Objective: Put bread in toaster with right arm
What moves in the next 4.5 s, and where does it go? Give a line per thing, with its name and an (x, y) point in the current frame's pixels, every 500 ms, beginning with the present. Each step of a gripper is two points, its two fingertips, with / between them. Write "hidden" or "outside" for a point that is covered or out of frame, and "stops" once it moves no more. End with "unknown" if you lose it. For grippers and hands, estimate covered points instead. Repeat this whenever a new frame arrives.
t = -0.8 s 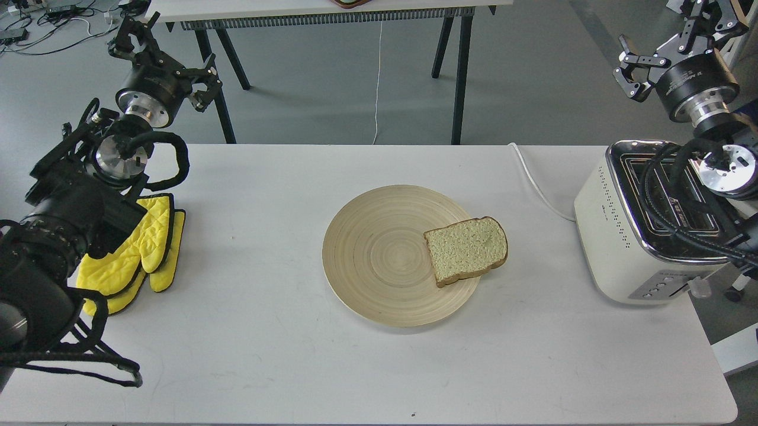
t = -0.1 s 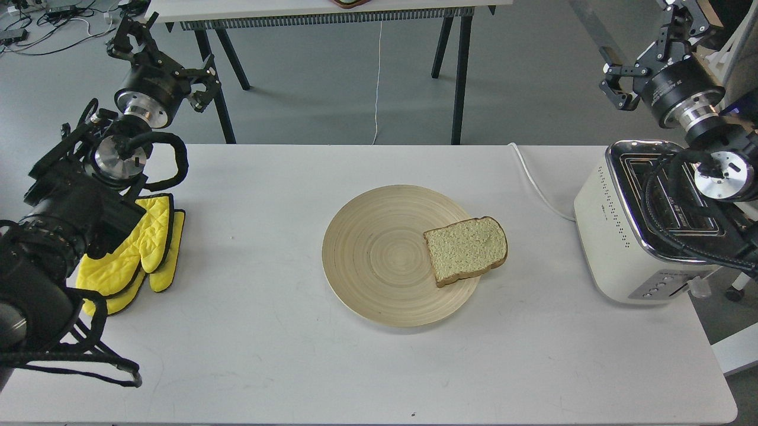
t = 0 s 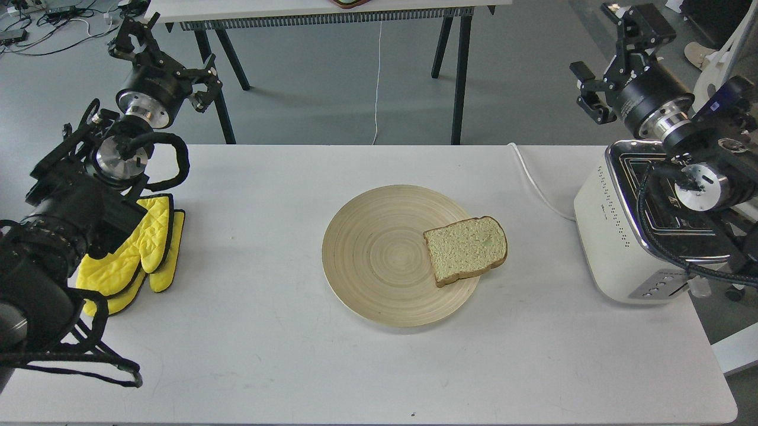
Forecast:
slice of bread: (465, 250) (465, 250) (465, 250) (463, 249) (494, 212) (634, 156) (702, 152) (673, 173) (650, 189) (650, 189)
robot's right gripper: (605, 10)/(578, 64) (532, 136)/(538, 171) (504, 207)/(516, 228) (491, 233)/(496, 241) (503, 203)/(504, 204) (663, 108)/(663, 108) (746, 131)/(747, 131) (691, 150)/(707, 156) (687, 85)/(716, 115) outside/(650, 32)

